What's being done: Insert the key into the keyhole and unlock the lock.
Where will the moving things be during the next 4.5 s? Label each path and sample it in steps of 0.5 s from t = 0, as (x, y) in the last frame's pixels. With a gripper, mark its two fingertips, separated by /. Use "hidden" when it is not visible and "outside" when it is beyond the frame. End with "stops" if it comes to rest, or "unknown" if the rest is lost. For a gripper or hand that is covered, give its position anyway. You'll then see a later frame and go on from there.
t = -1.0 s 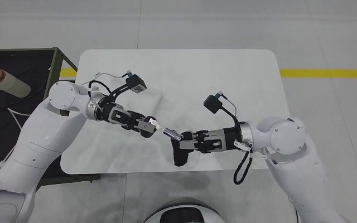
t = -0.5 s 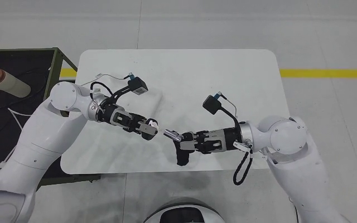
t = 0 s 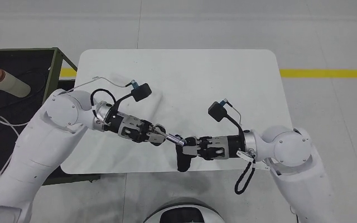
black fabric-covered chain lock with silver cylinder: (183, 152) (184, 153) (184, 154) (185, 154) (186, 153) (187, 151) (187, 150) (190, 140) (196, 125) (196, 122)
small metal key: (163, 134) (163, 134) (163, 133) (162, 133) (163, 136) (163, 138) (164, 139) (175, 116) (192, 92) (196, 101)
robot's left gripper: (166, 139)/(166, 139) (169, 137)/(169, 137) (164, 121)/(156, 138) (162, 118)/(150, 145) (164, 133)/(164, 134) (165, 137)/(165, 138) (167, 141)/(167, 141) (164, 122)/(164, 129) (128, 77)/(128, 121) (128, 77)/(128, 121)
robot's right gripper: (182, 150)/(182, 150) (183, 148)/(184, 147) (185, 147)/(185, 147) (185, 151)/(185, 151) (185, 149)/(185, 149) (186, 149)/(186, 149) (188, 147)/(188, 147) (189, 136)/(189, 136) (214, 82)/(214, 82) (201, 99)/(202, 99)

